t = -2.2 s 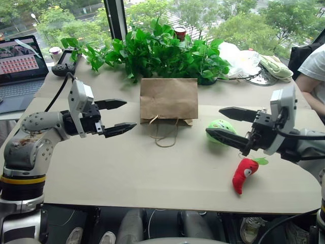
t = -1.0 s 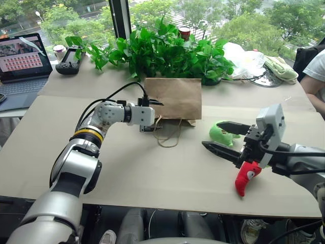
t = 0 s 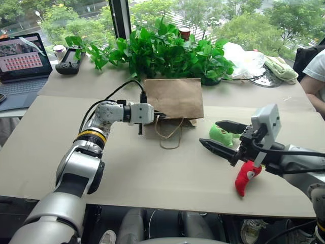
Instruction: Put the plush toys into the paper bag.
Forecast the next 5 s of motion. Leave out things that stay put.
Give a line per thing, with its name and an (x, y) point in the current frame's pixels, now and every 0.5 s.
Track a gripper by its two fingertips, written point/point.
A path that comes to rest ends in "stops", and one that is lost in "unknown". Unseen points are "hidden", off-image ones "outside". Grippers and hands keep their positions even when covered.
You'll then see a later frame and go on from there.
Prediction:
brown paper bag: (173, 102) (171, 107) (169, 109) (171, 108) (172, 108) (172, 108) (175, 108) stops
green plush toy: (221, 132) (221, 132) (221, 132) (221, 132) (221, 132) (221, 132) (221, 132) (221, 133) (221, 133) (223, 129) (225, 117)
left gripper: (166, 114)/(166, 116) (163, 111)/(163, 112) (161, 108)/(161, 110) (163, 99)/(163, 101) (165, 91)/(165, 93) (166, 88)/(166, 90) (168, 87)/(168, 89) (167, 88)/(167, 90) (167, 89)/(167, 91) (167, 89)/(167, 91) (167, 87)/(167, 88)
right gripper: (215, 123)/(199, 139) (201, 129)/(188, 142) (187, 130)/(179, 137) (177, 129)/(175, 131) (176, 131)/(174, 134) (177, 130)/(174, 133) (185, 123)/(183, 125) (202, 125)/(194, 131) (219, 128)/(205, 137) (225, 126)/(214, 133) (227, 118)/(220, 124)

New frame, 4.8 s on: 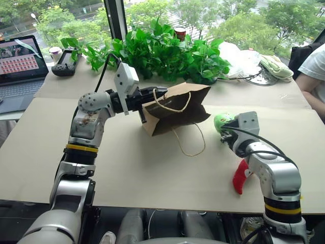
brown paper bag: (176, 108) (173, 106) (175, 106) (173, 106) (162, 106) (162, 106) (162, 106) (162, 106) (160, 107) (161, 109) (161, 111)
green plush toy: (226, 125) (222, 105) (193, 112) (182, 103) (181, 105) (179, 112) (179, 113) (178, 113) hidden (182, 104) (187, 108)
left gripper: (168, 89)/(168, 91) (167, 82)/(167, 84) (168, 83)/(168, 85) (173, 89)/(173, 90) (173, 90)/(173, 91) (173, 90)/(173, 91) (173, 89)/(173, 91) (174, 89)/(174, 90) (174, 89)/(174, 91) (174, 94)/(174, 95) (174, 99)/(174, 100)
right gripper: (227, 123)/(221, 127) (226, 111)/(220, 118) (201, 115)/(196, 122) (188, 104)/(184, 109) (179, 103)/(175, 109) (189, 102)/(176, 117) (204, 109)/(194, 124) (185, 115)/(182, 119) (173, 98)/(170, 103) (189, 104)/(187, 107) (199, 111)/(197, 113)

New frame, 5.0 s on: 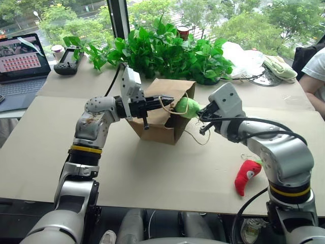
green plush toy: (187, 108) (181, 110) (176, 111) (171, 113) stops
red chili plush toy: (246, 173) (246, 173) (246, 173) (246, 173) (246, 173) (246, 173) (242, 173) (243, 156) (227, 116) (205, 104) (185, 115)
right gripper: (199, 111)/(197, 113) (202, 108)/(196, 113) (206, 105)/(195, 113) (220, 112)/(206, 121) (263, 153)/(245, 158) (252, 162)/(234, 169) (245, 164)/(238, 169) (244, 149)/(241, 152) (229, 110)/(226, 113) (206, 98)/(204, 101) (190, 109)/(188, 112)

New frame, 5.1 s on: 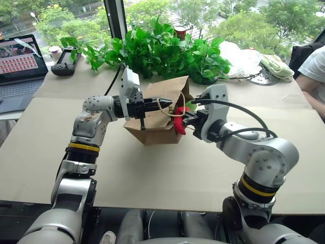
brown paper bag: (161, 111) (155, 109) (156, 110) (158, 111) (160, 112) (161, 112) (162, 112) (162, 112) (161, 112) (163, 111) (164, 110)
red chili plush toy: (182, 117) (171, 111) (182, 124) (196, 141) (210, 157) (214, 155) (218, 152) (211, 141) (183, 131) (165, 128) (165, 128)
right gripper: (187, 112)/(185, 115) (173, 104)/(171, 107) (182, 111)/(176, 116) (193, 120)/(183, 127) (205, 129)/(190, 138) (208, 136)/(198, 144) (214, 139)/(208, 144) (207, 132)/(203, 135) (177, 122)/(174, 126) (159, 120)/(155, 124) (167, 122)/(160, 129)

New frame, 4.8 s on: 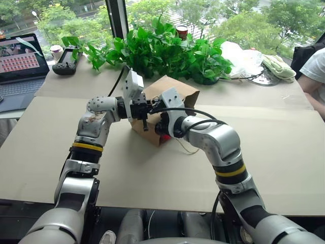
brown paper bag: (164, 109) (165, 110) (165, 110) (165, 110) (183, 110) (191, 113) (185, 112) (183, 111) stops
green plush toy: hidden (169, 112) (169, 112) (169, 112) hidden hidden (184, 109) stops
red chili plush toy: (166, 128) (165, 129) (165, 130) (165, 130) hidden (183, 113) (178, 109) (176, 109) stops
left gripper: (174, 103)/(174, 104) (175, 103)/(175, 104) (175, 103)/(175, 104) (175, 103)/(175, 105) (176, 88)/(177, 89) (174, 87)/(174, 89) (176, 89)/(177, 91) (171, 91)/(179, 98) (156, 94)/(167, 103) (152, 107)/(163, 117) (159, 121)/(169, 136)
right gripper: (160, 121)/(156, 127) (177, 124)/(166, 133) (185, 136)/(177, 147) (182, 141)/(179, 145) (200, 102)/(198, 104) (203, 97)/(201, 99) (202, 104)/(201, 106) (205, 100)/(191, 108) (221, 84)/(199, 100) (210, 117)/(204, 122) (190, 117)/(189, 118)

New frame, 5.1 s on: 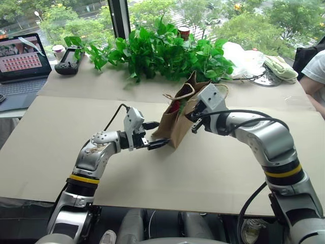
brown paper bag: (181, 112) (178, 111) (178, 110) (179, 109) (177, 107) (165, 104) (168, 134) (172, 139) stops
green plush toy: (183, 109) hidden hidden hidden hidden hidden hidden hidden (180, 138) stops
red chili plush toy: (175, 109) (173, 108) (172, 107) hidden hidden hidden hidden hidden (165, 133) stops
left gripper: (160, 124)/(170, 139) (162, 117)/(174, 132) (165, 113)/(176, 122) (169, 114)/(172, 117) (166, 111)/(168, 113) (154, 108)/(155, 109) (153, 131)/(154, 132) (156, 134)/(157, 136) (145, 120)/(152, 141) (133, 113)/(136, 132) (122, 108)/(123, 125)
right gripper: (186, 114)/(185, 116) (180, 114)/(179, 115) (177, 113)/(176, 115) (180, 116)/(178, 118) (188, 118)/(187, 119) (210, 112)/(209, 114) (216, 113)/(216, 114) (218, 123)/(217, 125) (221, 125)/(221, 126) stops

